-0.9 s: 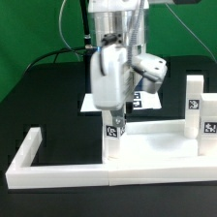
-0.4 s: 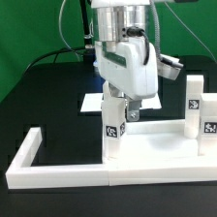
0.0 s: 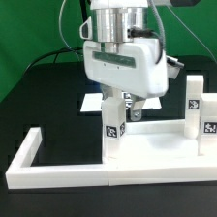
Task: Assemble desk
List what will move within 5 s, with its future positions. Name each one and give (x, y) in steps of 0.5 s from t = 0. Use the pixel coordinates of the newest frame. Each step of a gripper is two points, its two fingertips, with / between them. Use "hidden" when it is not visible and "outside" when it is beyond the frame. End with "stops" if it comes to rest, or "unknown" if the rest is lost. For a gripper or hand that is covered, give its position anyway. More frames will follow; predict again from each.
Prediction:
gripper: (112, 109)/(133, 117) (106, 110)/(132, 116) (111, 111)/(121, 115) (117, 110)/(114, 115) (117, 110)/(117, 117) (110, 109)/(129, 116) (100, 110)/(134, 114) (108, 111)/(121, 113) (110, 111)/(112, 116) (109, 112)/(108, 117) (108, 110)/(129, 117)

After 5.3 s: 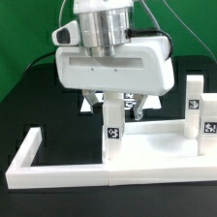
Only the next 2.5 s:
gripper: (102, 111)/(130, 117) (106, 117)/(133, 120) (113, 116)/(120, 122) (119, 115)/(114, 123) (120, 113)/(114, 125) (140, 80)/(134, 92)

